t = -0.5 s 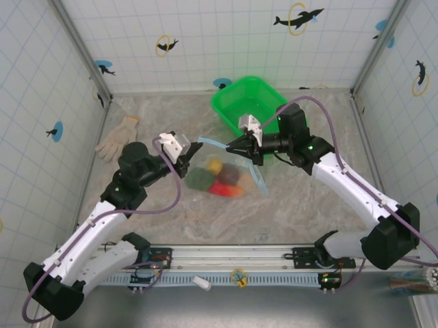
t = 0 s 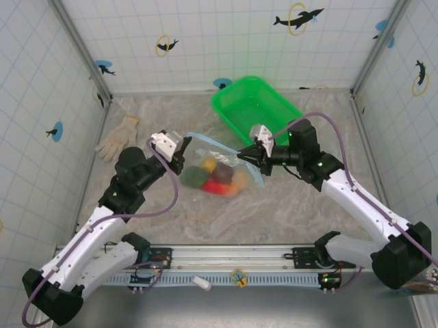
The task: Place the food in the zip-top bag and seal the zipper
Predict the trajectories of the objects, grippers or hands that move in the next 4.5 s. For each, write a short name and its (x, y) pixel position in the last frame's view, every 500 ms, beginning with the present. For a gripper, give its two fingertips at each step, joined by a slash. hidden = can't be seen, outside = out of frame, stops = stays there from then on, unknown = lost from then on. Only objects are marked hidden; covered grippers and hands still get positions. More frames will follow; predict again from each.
clear zip-top bag with toy food: (218, 166) (216, 166) (214, 167) (210, 172) (205, 178) (197, 168) (194, 166) stops
robot's left gripper: (189, 137)/(189, 137) (180, 134)/(180, 134) (178, 137)/(178, 137) (175, 158)/(175, 158) (172, 156)/(172, 156) (165, 142)/(165, 142) (144, 147)/(162, 135) (125, 168)/(147, 159) (126, 177)/(148, 170) (129, 173)/(152, 168)
robot's right gripper: (238, 156)/(239, 154) (253, 165)/(254, 164) (263, 166)/(264, 164) (268, 169)/(269, 167) (264, 161)/(279, 152) (270, 155)/(287, 148) (271, 159)/(297, 148) (284, 168)/(310, 163) (304, 176)/(328, 178) (301, 168)/(325, 171)

